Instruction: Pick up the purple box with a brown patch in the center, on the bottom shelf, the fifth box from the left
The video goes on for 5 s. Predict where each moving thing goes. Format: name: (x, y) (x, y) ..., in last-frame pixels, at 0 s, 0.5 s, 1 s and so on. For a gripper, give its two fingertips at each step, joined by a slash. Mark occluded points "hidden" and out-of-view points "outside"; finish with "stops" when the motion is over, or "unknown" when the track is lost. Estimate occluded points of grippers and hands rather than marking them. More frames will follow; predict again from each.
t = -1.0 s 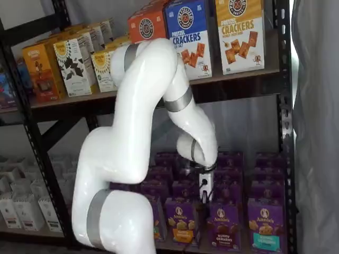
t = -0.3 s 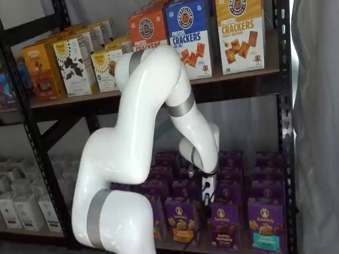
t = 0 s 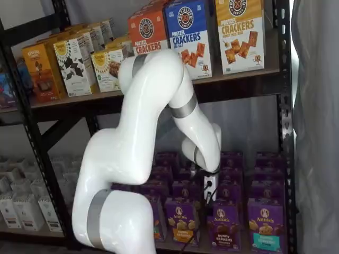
purple chocolate Bunny Grahams box: (223, 226) (223, 226) (223, 226) (223, 226) (223, 226) (223, 226) (222, 227) (221, 227) (217, 229) (211, 230) (206, 230)
gripper: (210, 213)/(212, 195) (215, 213)/(217, 196) (218, 218)/(220, 201) (219, 222)/(220, 204) (219, 219)/(220, 207) (218, 219)/(219, 209) (218, 218)/(219, 210) (217, 218)/(217, 211) (212, 220)/(213, 213) (207, 223)/(208, 215) (200, 220)/(201, 213)

